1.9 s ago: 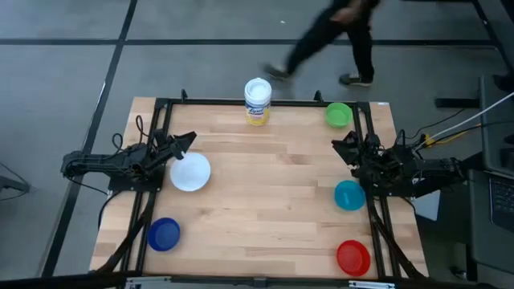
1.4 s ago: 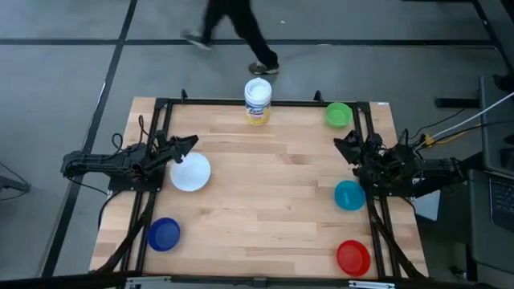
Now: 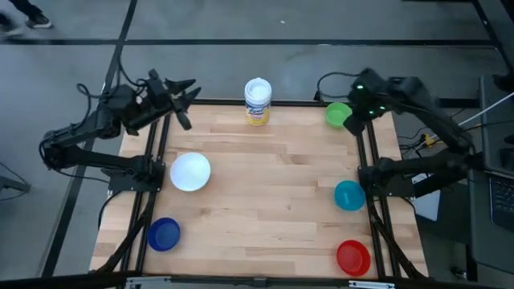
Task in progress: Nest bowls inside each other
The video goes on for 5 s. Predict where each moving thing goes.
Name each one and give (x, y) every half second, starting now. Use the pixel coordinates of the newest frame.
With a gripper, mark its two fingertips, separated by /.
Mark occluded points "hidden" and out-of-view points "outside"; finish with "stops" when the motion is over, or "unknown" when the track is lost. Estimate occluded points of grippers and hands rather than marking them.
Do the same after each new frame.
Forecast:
green bowl: (338, 115) (338, 115) (338, 115) (338, 115) (338, 115) (338, 116) (337, 119) (336, 123) (328, 120) (321, 112) (313, 102)
robot's left gripper: (196, 81)/(200, 88) (184, 79)/(188, 85) (186, 81)/(190, 86) (187, 82)/(191, 88) (187, 83)/(191, 88) (188, 84)/(191, 89) (187, 84)/(190, 89) (187, 86)/(190, 91) (188, 87)/(190, 92) (186, 87)/(188, 92) (172, 87)/(174, 93)
robot's right gripper: (354, 118)/(358, 114) (335, 126)/(339, 122) (330, 122)/(334, 116) (328, 119)/(332, 115) (329, 126)/(333, 122) (327, 127)/(331, 123) (329, 130)/(329, 130) (326, 133)/(326, 133) (319, 129)/(319, 129) (297, 117)/(297, 117) (320, 115)/(320, 115)

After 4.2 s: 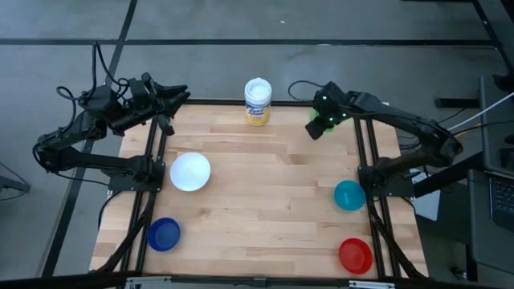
green bowl: (325, 119) (318, 108) (316, 113) (323, 142) (309, 167) (289, 181) (276, 180) (263, 180) (252, 180) (248, 178) (248, 177)
robot's left gripper: (188, 87)/(190, 92) (181, 88)/(183, 93) (171, 89)/(173, 95) (187, 116)/(185, 122) (206, 134)/(198, 140) (214, 164)/(205, 168) (219, 172)/(210, 176) (228, 171)/(219, 175) (227, 177)/(218, 181) (227, 177)/(218, 181) (222, 178)/(221, 179)
robot's right gripper: (311, 126)/(311, 126) (296, 112)/(296, 112) (321, 123)/(321, 122) (342, 162)/(342, 162) (340, 195)/(340, 194) (317, 197)/(317, 197) (290, 198)/(289, 198) (282, 198)/(281, 198) (274, 196)/(273, 196) stops

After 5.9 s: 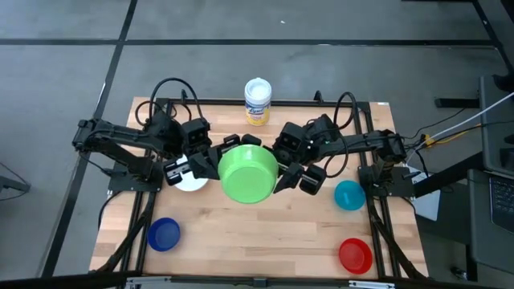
green bowl: (248, 173) (231, 163) (214, 143) (196, 116) (182, 112) (176, 139) (187, 160) (190, 169) stops
robot's left gripper: (220, 176)/(220, 176) (203, 166)/(203, 166) (168, 158)/(168, 158) (165, 107)/(165, 107) (181, 128)/(181, 128) (175, 152)/(175, 152) (194, 179)/(195, 179) (193, 184)/(193, 184) (194, 181)/(194, 181) (198, 180)/(200, 183) (190, 178)/(194, 184)
robot's right gripper: (274, 191)/(260, 184) (268, 183)/(254, 177) (259, 154)/(247, 147) (255, 167)/(245, 165) (274, 197)/(271, 195) (300, 181)/(297, 176) (320, 179)/(316, 173) (328, 192)/(323, 185) (331, 197)/(326, 191) stops

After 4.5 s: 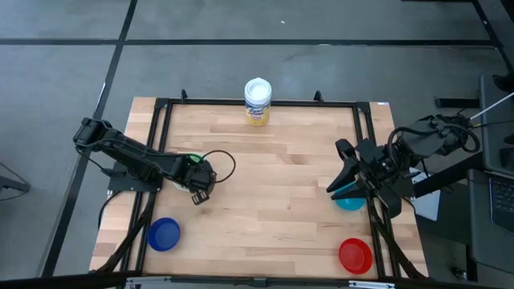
dark blue bowl: (164, 234) (164, 234) (164, 234) (164, 234) (164, 234) (168, 234) (186, 203) (186, 169) (191, 169) stops
robot's left gripper: (198, 180)/(200, 183) (190, 178)/(194, 184) (158, 213)/(158, 216) (166, 214)/(166, 219) (164, 215)/(165, 222) (163, 216)/(164, 219) (181, 186)/(181, 187) (176, 164)/(176, 164) (180, 165)/(180, 165) (180, 163)/(180, 163) (185, 157)/(188, 158)
robot's right gripper: (331, 198)/(327, 192) (331, 198)/(327, 192) (337, 188)/(331, 179) (337, 184)/(330, 175) (338, 186)/(331, 177) stops

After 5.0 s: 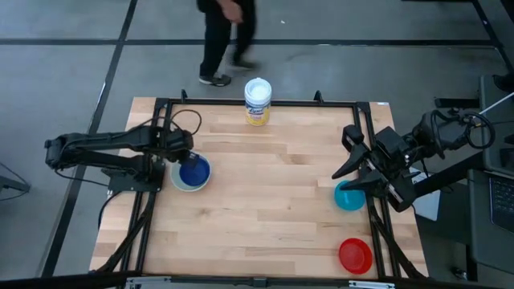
teal bowl: (349, 195) (349, 195) (349, 195) (349, 195) (349, 193) (346, 189) (344, 186) (323, 179) (274, 165) (259, 177) (244, 189)
robot's left gripper: (185, 157)/(188, 158) (224, 140)/(225, 145) (250, 144)/(250, 150) (218, 121)/(218, 127) (214, 119)/(214, 124) (213, 113)/(213, 118) (213, 113)/(213, 118) (205, 108)/(206, 112) (201, 132)/(201, 134) (220, 154)/(215, 157) (220, 172)/(211, 174)
robot's right gripper: (339, 188)/(332, 178) (322, 173)/(321, 165) (348, 217)/(349, 211) (348, 224)/(351, 219) (344, 213)/(348, 208) (336, 207)/(339, 202) (339, 201)/(343, 195) (331, 195)/(332, 194) (279, 174)/(279, 174) (278, 183)/(278, 183) (264, 191)/(264, 191)

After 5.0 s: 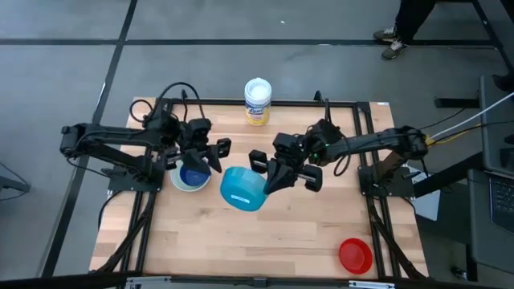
teal bowl: (244, 189) (239, 189) (250, 167) (260, 145) (252, 158) (251, 191) (245, 201) (242, 200) (241, 200) (242, 190) (244, 171)
robot's left gripper: (220, 172)/(211, 174) (220, 173)/(211, 175) (221, 147)/(214, 150) (218, 124)/(219, 127) (222, 142)/(221, 146) (225, 169)/(219, 176) (227, 191)/(220, 197) (229, 191)/(223, 197) (232, 192)/(228, 197) (231, 198)/(231, 198) (223, 170)/(223, 170)
robot's right gripper: (264, 191)/(264, 191) (259, 192)/(259, 192) (248, 196)/(248, 196) (265, 156)/(265, 156) (256, 167)/(256, 167) (262, 206)/(262, 206) (255, 211)/(255, 211) (251, 211)/(251, 211) (250, 210)/(250, 210) (246, 211)/(245, 208) (247, 201)/(241, 193)

